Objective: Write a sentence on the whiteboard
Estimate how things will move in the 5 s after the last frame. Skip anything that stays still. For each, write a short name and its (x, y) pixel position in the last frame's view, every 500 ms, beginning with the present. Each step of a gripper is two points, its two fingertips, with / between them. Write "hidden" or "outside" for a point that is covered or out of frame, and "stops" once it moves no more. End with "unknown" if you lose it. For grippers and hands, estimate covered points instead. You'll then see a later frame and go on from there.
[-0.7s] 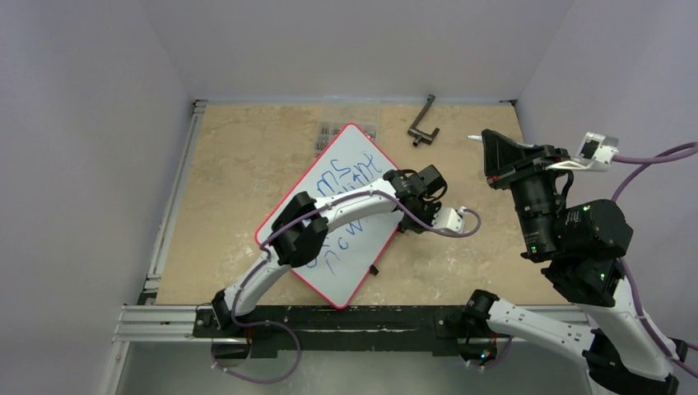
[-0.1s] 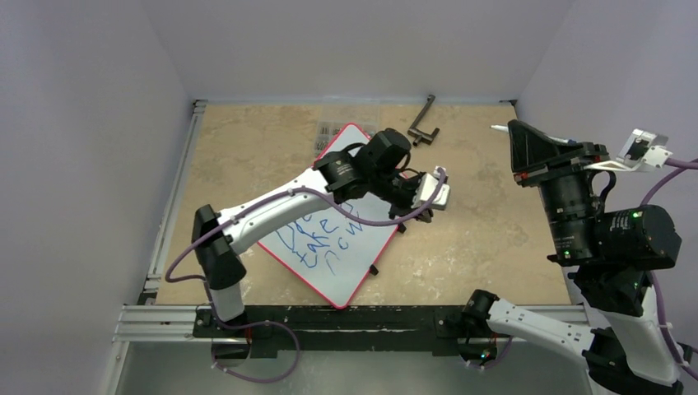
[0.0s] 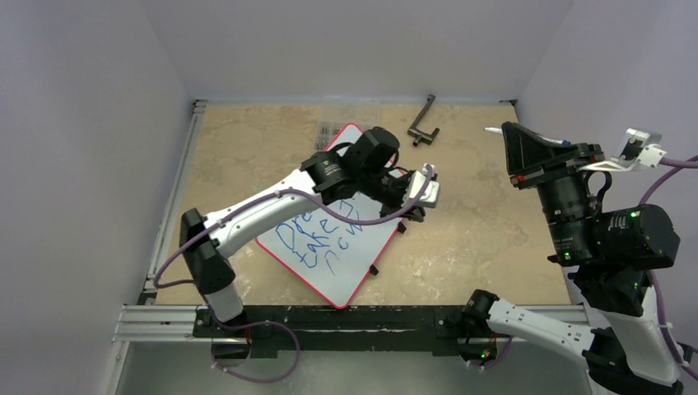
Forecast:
white marker pen: (527, 135) (476, 165) (426, 194) (401, 209) (399, 209) (395, 211) (401, 217) (412, 224) (416, 209) (390, 191) (370, 182)
small dark blue marker cap: hidden hidden (371, 231) (371, 231) (372, 230) (374, 230) (386, 234) (403, 240) (402, 229) (371, 245) hidden
robot's left gripper: (424, 218)/(424, 218) (381, 231)/(381, 231) (375, 230)/(375, 230) (376, 228)/(376, 228) (377, 228)/(377, 228) (379, 225)/(379, 225) (396, 232)/(396, 232) (411, 239)/(411, 239) (410, 231)/(410, 231) (400, 203)/(400, 203) (370, 182)/(371, 184)
robot's right gripper: (503, 121)/(504, 121) (413, 167)/(414, 166) (382, 209)/(382, 208) (379, 214)/(380, 213) (380, 214)/(381, 212) (375, 215)/(375, 214) (388, 224)/(388, 223) (405, 231)/(406, 230) (403, 221)/(404, 221) (377, 174)/(377, 174) (351, 195)/(351, 195)

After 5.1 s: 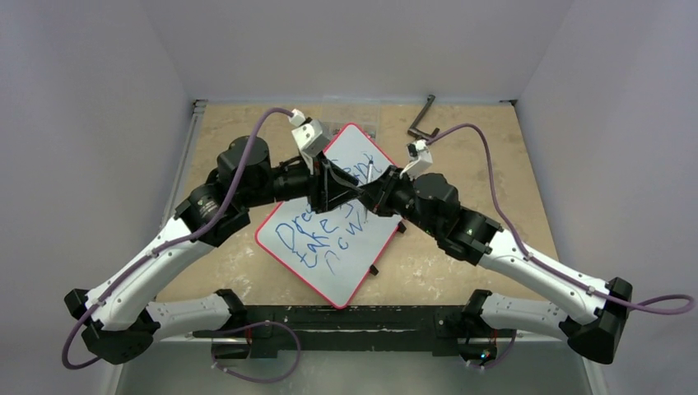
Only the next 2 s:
white marker pen: (370, 181) (420, 145) (416, 217) (407, 238) (405, 234)
robot's left gripper: (359, 184)/(363, 191) (364, 239)/(370, 254) (352, 226)/(360, 244) (343, 216)/(354, 233) (341, 216)/(352, 234)
robot's right gripper: (355, 190)/(356, 190) (409, 145)/(410, 145) (412, 211)/(413, 211) (398, 223)/(411, 238) (396, 207)/(414, 225)

